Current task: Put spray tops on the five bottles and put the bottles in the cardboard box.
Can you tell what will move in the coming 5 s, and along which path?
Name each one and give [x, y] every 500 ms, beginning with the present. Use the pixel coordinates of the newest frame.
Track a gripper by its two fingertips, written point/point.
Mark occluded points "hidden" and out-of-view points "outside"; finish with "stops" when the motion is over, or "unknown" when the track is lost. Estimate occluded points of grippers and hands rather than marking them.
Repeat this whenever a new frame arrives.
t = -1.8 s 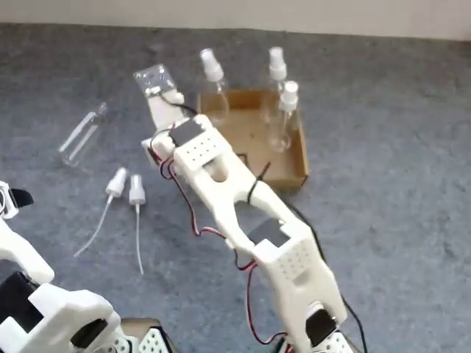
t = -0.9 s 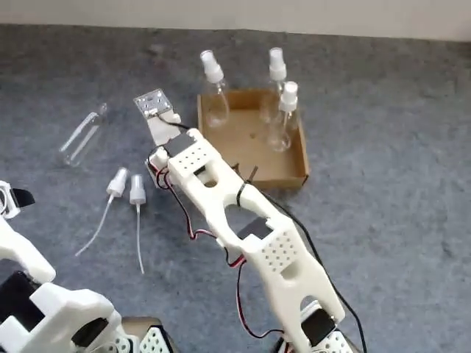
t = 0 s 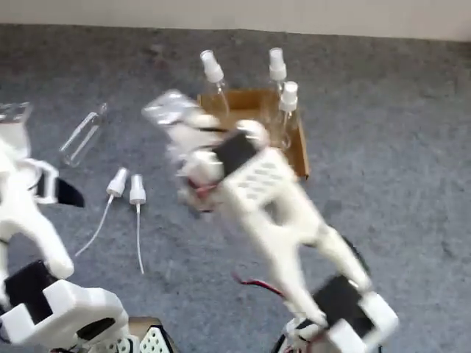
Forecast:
clear plastic bottle: [202, 195] [304, 202] [370, 206] [379, 205] [382, 206] [383, 207] [382, 207] [382, 207] hidden hidden hidden
white spray top with tube: [138, 210] [138, 210] [139, 210] [140, 210] [141, 214] [148, 227] [151, 232] [151, 232] [149, 231] stops
left gripper: [52, 213]/[84, 205] [98, 196]/[128, 192] [130, 190]/[157, 189] [136, 193]/[158, 195] [139, 192]/[159, 195] [148, 204]/[168, 207] [152, 209]/[172, 213] [153, 210]/[172, 213] [150, 208]/[170, 211] [148, 206]/[167, 209] [147, 206]/[166, 209]
right gripper: [188, 199]/[210, 184] [290, 217]/[313, 211] [356, 227]/[380, 229] [365, 226]/[388, 229] [368, 220]/[391, 223] [373, 208]/[396, 212] [372, 203]/[396, 206] [369, 201]/[395, 205] [366, 200]/[392, 204] [363, 199]/[390, 202] [361, 203]/[388, 206]

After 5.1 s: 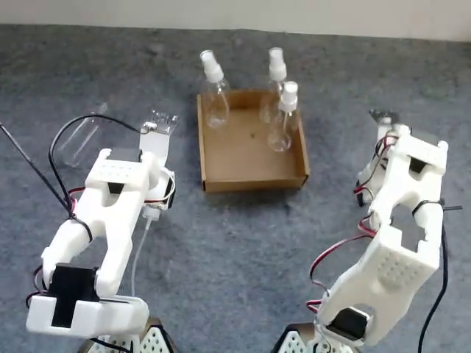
clear plastic bottle: hidden hidden [321, 188] [213, 223] [204, 233] [198, 238] [203, 225] [208, 218] [211, 220] stops
white spray top with tube: [146, 230] [146, 223] [135, 187] [110, 157] [118, 161] [144, 173] [165, 178] [181, 183] [187, 186] [193, 190] [198, 192]
left gripper: [147, 206]/[166, 209] [146, 197]/[165, 199] [128, 151]/[150, 151] [83, 120]/[108, 113] [88, 132]/[116, 124] [121, 149]/[146, 142] [144, 151]/[169, 149] [157, 155]/[185, 156] [159, 159]/[193, 163] [156, 162]/[198, 168] [124, 149]/[167, 149]
right gripper: [361, 204]/[388, 207] [353, 203]/[379, 202] [299, 166]/[327, 160] [191, 214]/[214, 198] [180, 222]/[204, 206] [172, 226]/[197, 210] [174, 215]/[200, 196] [175, 206]/[204, 186] [178, 200]/[207, 181] [180, 196]/[210, 176] [180, 194]/[209, 176]

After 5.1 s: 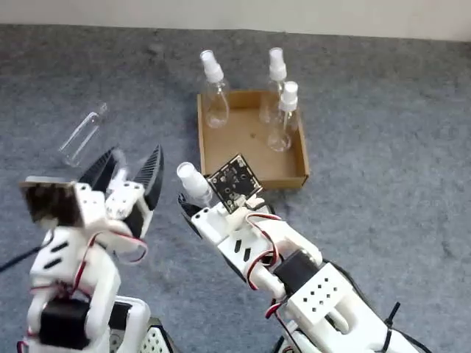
clear plastic bottle: [213, 221] [210, 232] [207, 243] [205, 244] [200, 249] [199, 251] [199, 252] hidden hidden hidden hidden
white spray top with tube: [199, 193] [197, 203] hidden hidden hidden hidden hidden hidden hidden hidden hidden
left gripper: [116, 146]/[160, 144] [161, 153]/[199, 162] [134, 159]/[173, 161] [130, 192]/[157, 194] [136, 217]/[156, 218] [121, 210]/[140, 212] stops
right gripper: [180, 194]/[208, 176] [184, 202]/[200, 184] [202, 191]/[215, 182] [194, 191]/[207, 181] [177, 207]/[188, 198] [174, 225]/[192, 215] [174, 235]/[203, 223] [179, 248]/[204, 232] [184, 255]/[205, 238] [184, 258]/[204, 240] [181, 259]/[201, 241]

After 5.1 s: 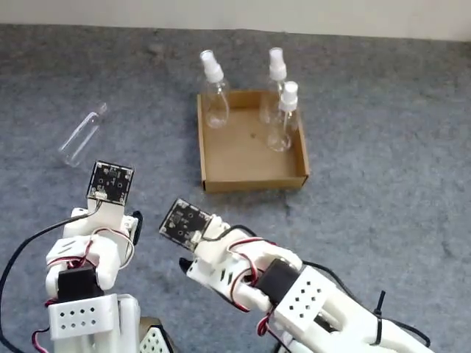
clear plastic bottle: hidden hidden [235, 254] hidden hidden hidden hidden [205, 228] [205, 228] [214, 227] [259, 221]
white spray top with tube: hidden hidden hidden hidden hidden hidden hidden [163, 193] [163, 194] [161, 194] [150, 188]
left gripper: [121, 210]/[139, 211] [118, 208]/[136, 209] [103, 200]/[121, 199] [65, 198]/[83, 195] [58, 196]/[75, 192] [83, 192]/[99, 188] [116, 188]/[132, 180] [143, 185]/[159, 174] [141, 189]/[163, 176] [138, 196]/[165, 183] [133, 182]/[156, 177]
right gripper: [180, 259]/[201, 241] [211, 241]/[230, 226] [214, 255]/[234, 239] [182, 237]/[201, 220] [169, 229]/[188, 213] [173, 230]/[192, 214] [185, 236]/[204, 219] [195, 241]/[213, 223] [197, 243]/[215, 225] [205, 240]/[224, 223] [247, 226]/[268, 214]

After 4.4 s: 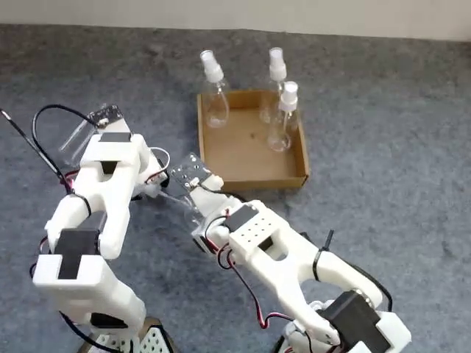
clear plastic bottle: [205, 228] [250, 222] [295, 217] [383, 196] hidden hidden hidden hidden hidden hidden hidden
white spray top with tube: [163, 195] [152, 189] [141, 183] [154, 195] [160, 205] [160, 216] [155, 219] [155, 210] [155, 216] stops
left gripper: [139, 199]/[166, 184] [134, 185]/[158, 178] [129, 172]/[149, 172] [145, 185]/[164, 190] [151, 194]/[170, 199] [152, 199]/[175, 204] [150, 200]/[171, 204] [150, 190]/[169, 193] [151, 195]/[170, 197] [151, 199]/[171, 201] [151, 199]/[171, 201]
right gripper: [197, 243]/[215, 225] [238, 229]/[259, 216] [280, 215]/[303, 207] [370, 206]/[393, 209] [377, 199]/[400, 203] [380, 195]/[403, 199] [380, 194]/[403, 198] [376, 191]/[400, 195] [371, 180]/[395, 185] [371, 185]/[395, 189] [375, 177]/[399, 181]

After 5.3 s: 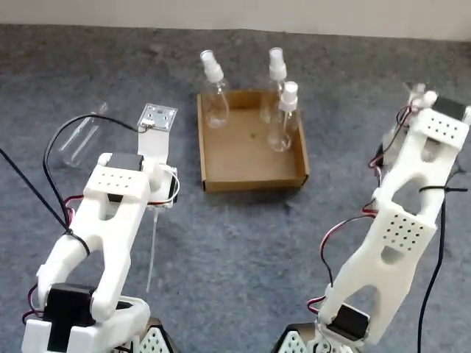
clear plastic bottle: hidden hidden [243, 193] [198, 234] [184, 241] [185, 239] [190, 229] [194, 219] [198, 210] stops
white spray top with tube: [155, 219] [137, 197] [114, 176] [84, 158] [103, 158] [134, 167] [152, 171] [170, 175] [184, 179] [184, 179] [185, 185]
left gripper: [151, 199]/[171, 201] [128, 169]/[151, 169] [98, 143]/[123, 139] [50, 137]/[82, 123] [75, 135]/[104, 125] [111, 146]/[138, 138] [126, 152]/[154, 147] [140, 158]/[170, 156] [136, 159]/[168, 157] [129, 131]/[156, 126] [141, 134]/[163, 133]
right gripper: [378, 163]/[402, 168] [296, 172]/[320, 166] [219, 187]/[244, 173] [169, 222]/[195, 207] [160, 235]/[186, 218] [161, 233]/[187, 215] [165, 220]/[191, 201] [170, 208]/[195, 186] [173, 198]/[199, 175] stops

